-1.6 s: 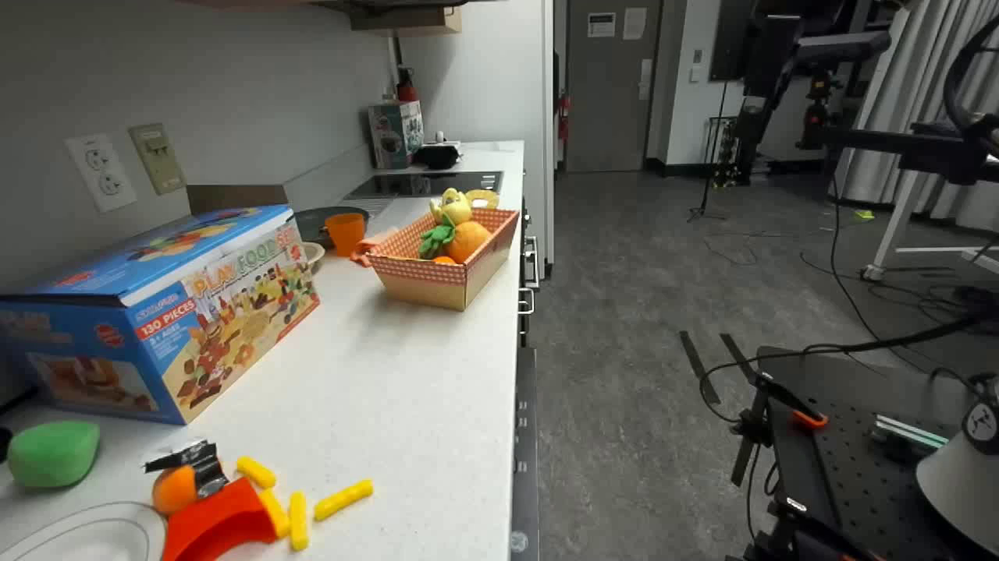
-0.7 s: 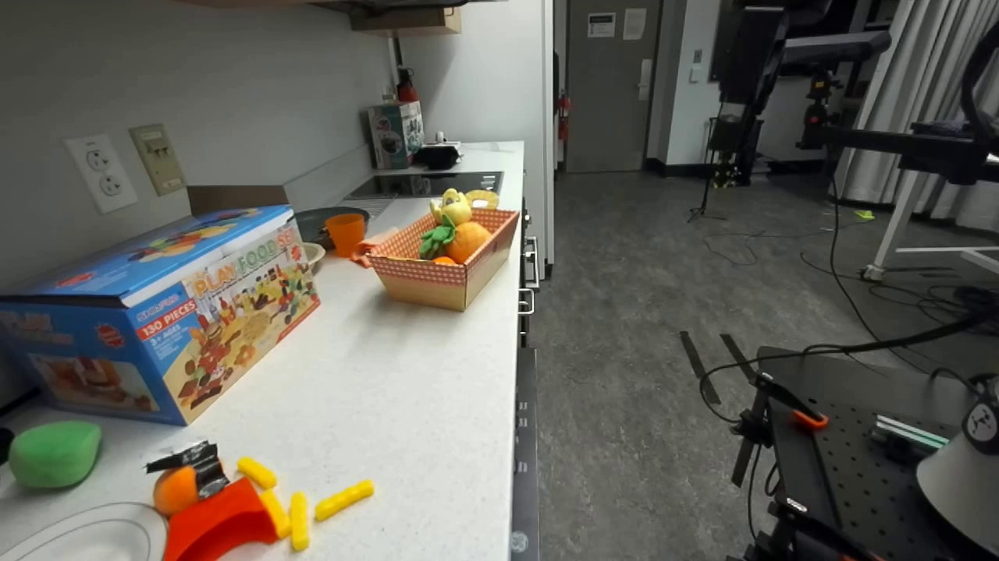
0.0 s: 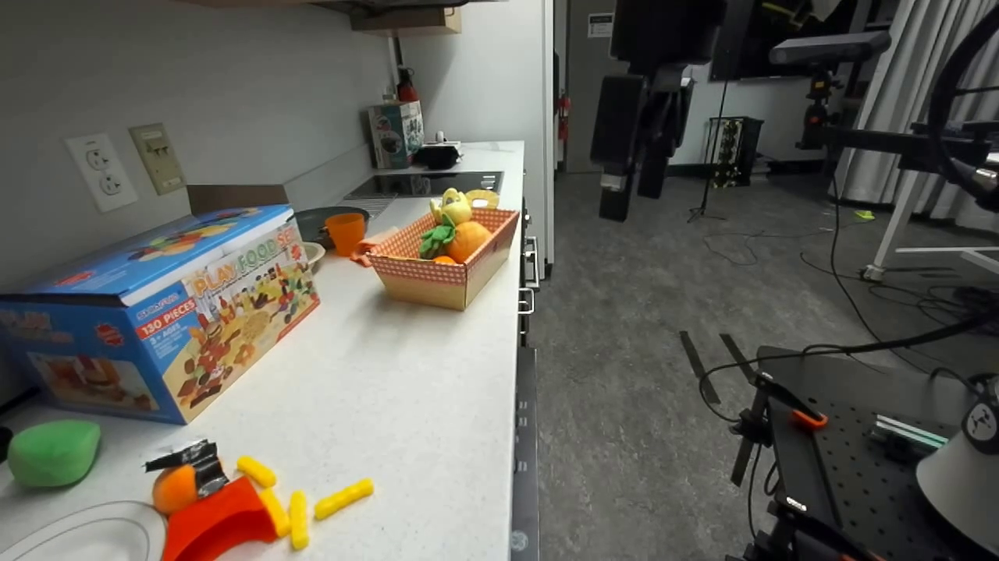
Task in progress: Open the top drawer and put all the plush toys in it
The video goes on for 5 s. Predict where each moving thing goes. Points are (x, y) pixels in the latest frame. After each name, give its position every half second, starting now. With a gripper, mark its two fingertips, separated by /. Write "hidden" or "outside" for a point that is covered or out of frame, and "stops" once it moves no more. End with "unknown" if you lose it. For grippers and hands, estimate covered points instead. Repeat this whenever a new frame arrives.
gripper: (646, 192)/(612, 212) (646, 191)/(606, 205) (639, 207)/(591, 210) (629, 213)/(579, 213) (636, 233)/(585, 234) (626, 263)/(579, 264) (606, 267)/(561, 264) (613, 272)/(568, 269) (622, 296)/(579, 291) (598, 292)/(558, 282) (597, 292)/(557, 282)

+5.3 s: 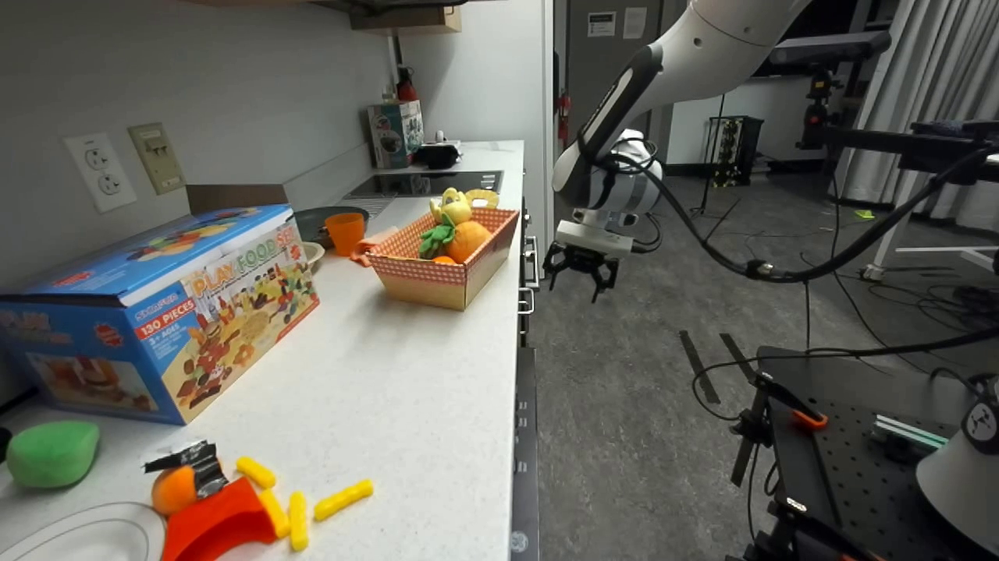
gripper: (592, 300)/(553, 289) (573, 299)/(537, 286) (568, 309)/(532, 294) (564, 313)/(529, 299) (562, 314)/(528, 299) (576, 319)/(541, 304) (598, 318)/(561, 305) (606, 297)/(572, 279) (589, 258)/(557, 235) (584, 280)/(550, 259) (583, 291)/(546, 277)

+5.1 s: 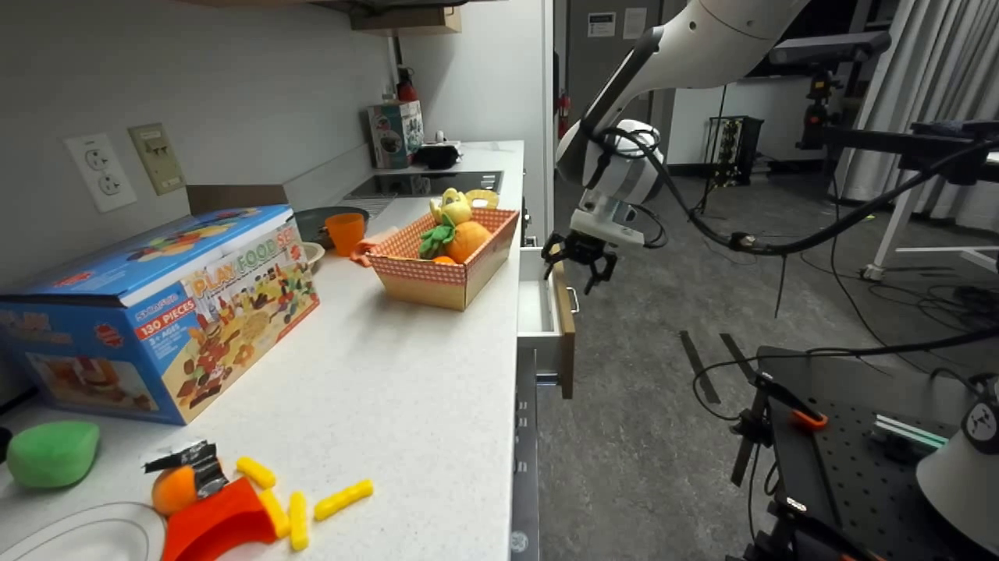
white drawer with wooden front: (537, 312) (546, 312) (565, 312) (583, 312) (601, 312) (618, 312) stops
gripper: (585, 292)/(548, 279) (606, 289)/(567, 284) (636, 274)/(597, 281) (664, 263)/(628, 280) (689, 256)/(655, 279) (708, 248)/(675, 275) (687, 227)/(650, 249) (626, 215)/(585, 222) (614, 214)/(573, 217) (597, 196)/(559, 201) (553, 174)/(522, 185)

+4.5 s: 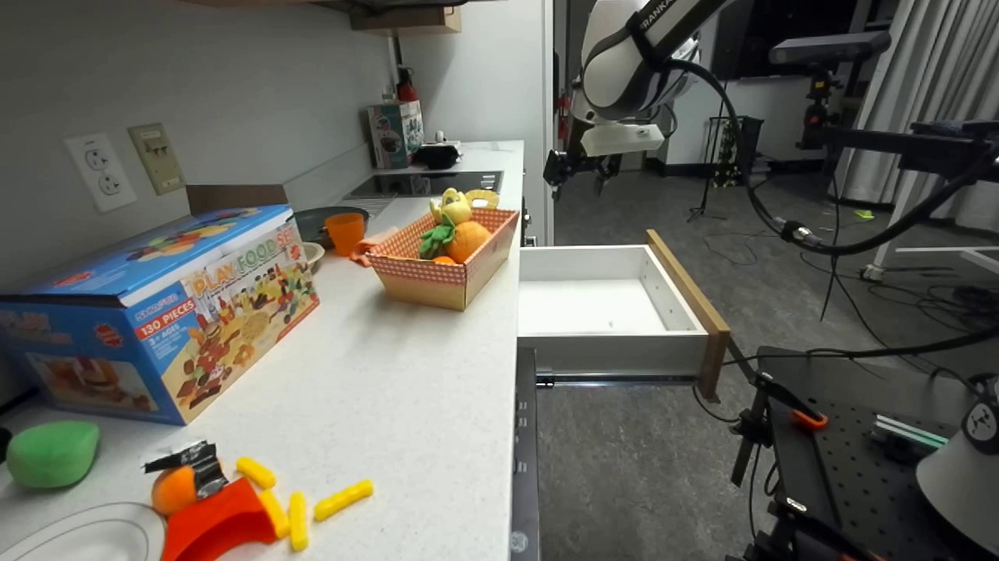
plush pineapple: (459, 242) (459, 242) (459, 242) (459, 242) (459, 242) (459, 243) (464, 234) (479, 198) (508, 180) (548, 208) (558, 240)
yellow plush banana: (453, 212) (453, 212) (453, 212) (453, 212) (453, 212) (453, 215) (453, 208) (454, 208) (460, 225) (469, 235) (471, 237)
gripper: (595, 193)/(557, 198) (550, 174)/(519, 185) (511, 187)/(486, 199) (493, 205)/(472, 219) (478, 222)/(460, 236) (474, 235)/(458, 249) (475, 234)/(468, 240) (483, 189)/(479, 191) (516, 166)/(512, 168) (556, 204)/(552, 207) (568, 210)/(555, 221)

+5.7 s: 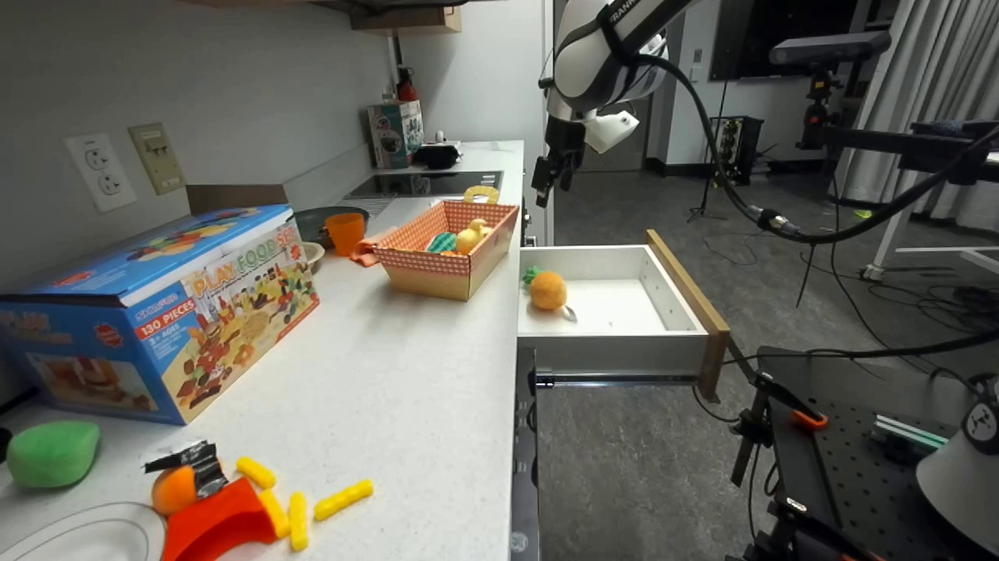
yellow plush banana: (471, 237) (471, 237) (471, 237) (471, 237) (471, 237) (471, 238) (470, 235) (472, 221) (496, 192) (534, 210) (565, 291)
red checkered basket: (448, 249) (448, 249) (448, 249) (448, 249) (448, 249) (448, 249) (448, 249) (448, 248) (448, 248) (471, 236) (495, 234)
plush watermelon slice: (442, 245) (442, 245) (442, 245) (442, 245) (442, 245) (442, 245) (442, 244) (443, 242) (443, 242) (462, 224) (516, 232)
plush orange: (448, 260) (448, 260) (448, 260) (448, 260) (448, 260) (448, 260) (448, 260) hidden hidden hidden (539, 266)
gripper: (564, 188)/(543, 204) (535, 169)/(514, 185) (504, 179)/(482, 195) (482, 199)/(460, 215) (481, 214)/(461, 231) (479, 231)/(460, 250) (474, 236)/(463, 247) (469, 212)/(466, 215) (491, 176)/(488, 178) (535, 199)/(532, 201) (559, 209)/(541, 220)

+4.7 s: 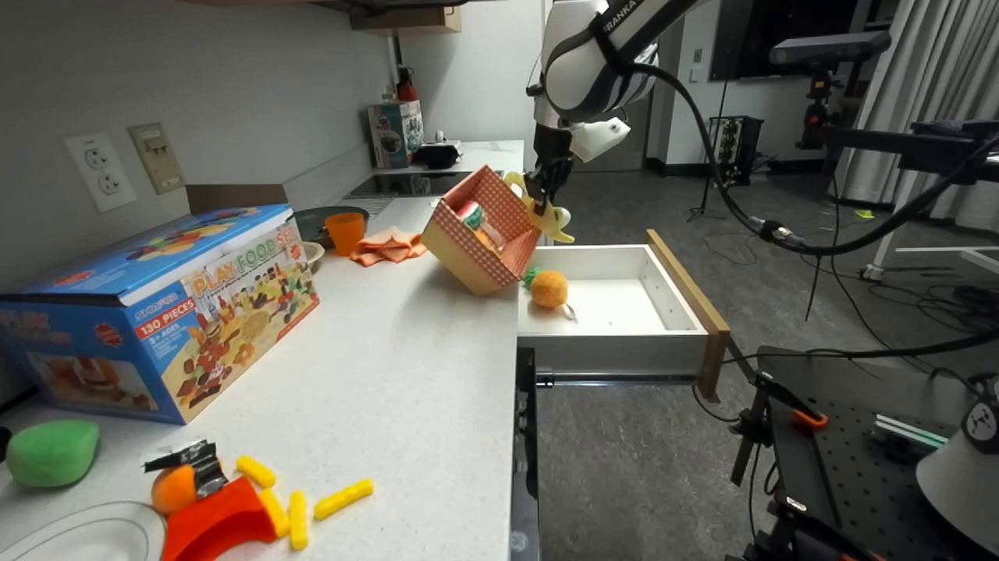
yellow plush banana: (548, 220) (576, 320) (652, 329) stops
red checkered basket: (481, 231) (501, 235) (503, 235) (483, 239) (464, 243) (446, 246) stops
plush watermelon slice: (470, 217) (535, 244) (553, 321) hidden hidden hidden hidden hidden hidden hidden hidden
plush orange: hidden (541, 271) (582, 333) stops
red plush fruit: hidden (596, 323) (737, 536) (735, 518) (734, 500) (733, 484) stops
gripper: (547, 207)/(540, 211) (561, 205)/(539, 219) (563, 199)/(536, 215) (550, 191)/(523, 207) (508, 163)/(481, 180) (498, 146)/(470, 163) (560, 167)/(536, 188) (620, 216)/(600, 239) (629, 221)/(608, 245) (657, 224)/(648, 254) (691, 245)/(696, 274)

